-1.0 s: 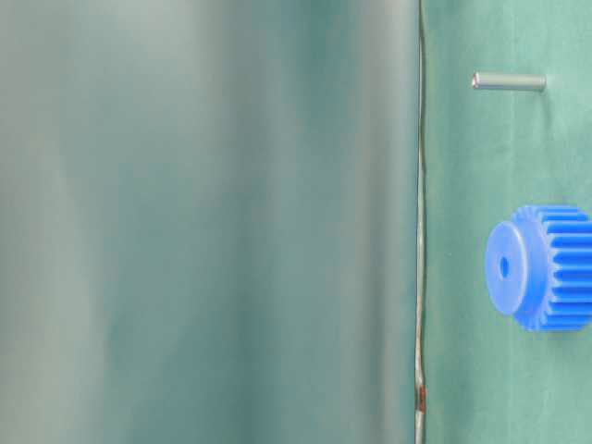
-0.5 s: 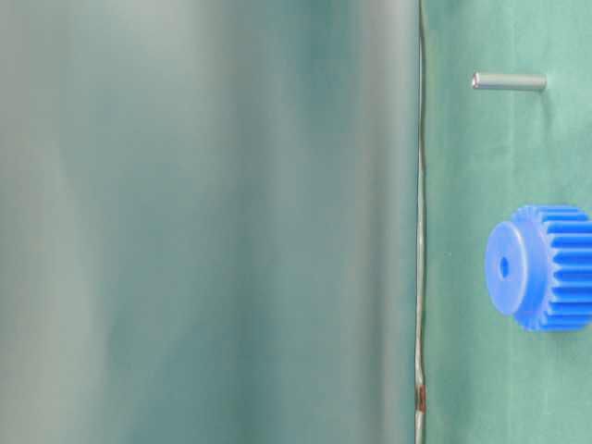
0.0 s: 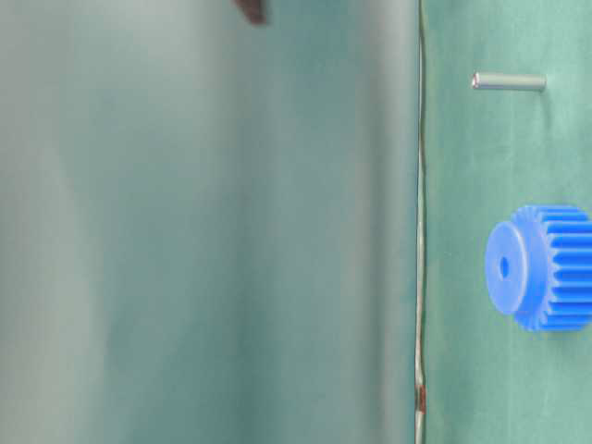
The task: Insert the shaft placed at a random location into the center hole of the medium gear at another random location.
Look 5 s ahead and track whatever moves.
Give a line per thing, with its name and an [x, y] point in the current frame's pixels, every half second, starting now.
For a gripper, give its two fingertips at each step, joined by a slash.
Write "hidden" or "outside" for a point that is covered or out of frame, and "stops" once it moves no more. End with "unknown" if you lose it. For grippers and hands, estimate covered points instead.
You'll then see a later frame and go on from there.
metal shaft: [510, 81] [510, 81] [510, 81] [510, 81] [509, 81] [455, 89] [408, 96] [408, 162] [423, 241] [458, 261] [487, 266]
black robot gripper: [260, 20]/[252, 13] [428, 84]/[410, 78] [450, 87]/[435, 79] [471, 89]/[461, 80] [487, 92]/[482, 81] [432, 100]/[426, 90] [386, 107]/[382, 97] [383, 173]/[380, 163] [397, 252]/[394, 241] [430, 273]/[427, 262] [457, 278]/[454, 267]

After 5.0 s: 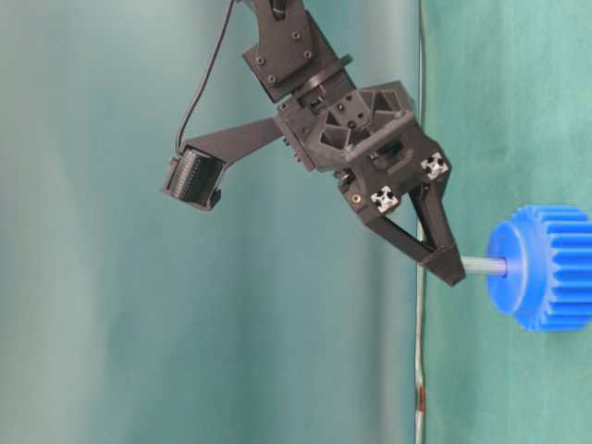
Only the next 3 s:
metal shaft: [487, 266] [514, 267] [523, 268] [527, 268] stops
black robot gripper: [457, 278]/[453, 267] [485, 280]/[481, 269] [496, 285]/[486, 266] [503, 290]/[485, 262] [451, 277]/[436, 249] [357, 250]/[352, 228] [279, 228]/[283, 211]

